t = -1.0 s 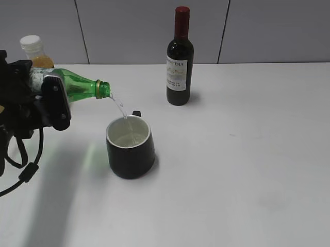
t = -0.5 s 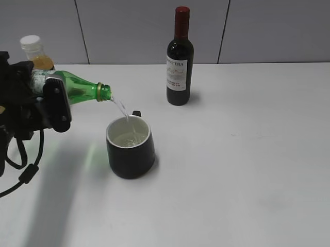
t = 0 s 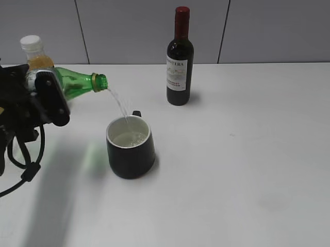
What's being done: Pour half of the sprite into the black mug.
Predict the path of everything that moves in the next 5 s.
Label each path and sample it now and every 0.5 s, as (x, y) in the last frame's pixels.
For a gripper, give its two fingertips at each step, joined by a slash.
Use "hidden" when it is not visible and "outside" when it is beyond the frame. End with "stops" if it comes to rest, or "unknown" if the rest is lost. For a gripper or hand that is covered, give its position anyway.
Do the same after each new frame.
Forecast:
green Sprite bottle: (44, 85) (46, 82) (51, 72) (71, 66) (83, 66) (87, 71) stops
robot's left gripper: (22, 69)/(33, 92) (33, 75)/(54, 92) (50, 73)/(75, 77) (72, 64)/(92, 68) (91, 71)/(109, 75) (87, 73)/(105, 77) (86, 72)/(111, 78) (79, 72)/(106, 79) (70, 81)/(98, 88) (49, 84)/(78, 95) (9, 91)/(40, 102)

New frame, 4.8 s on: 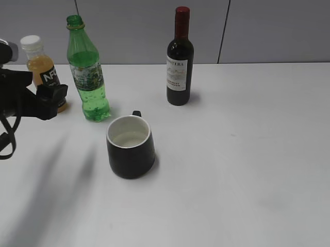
robot's left gripper: (31, 77)/(62, 89) outside/(3, 115) outside outside outside outside outside stops

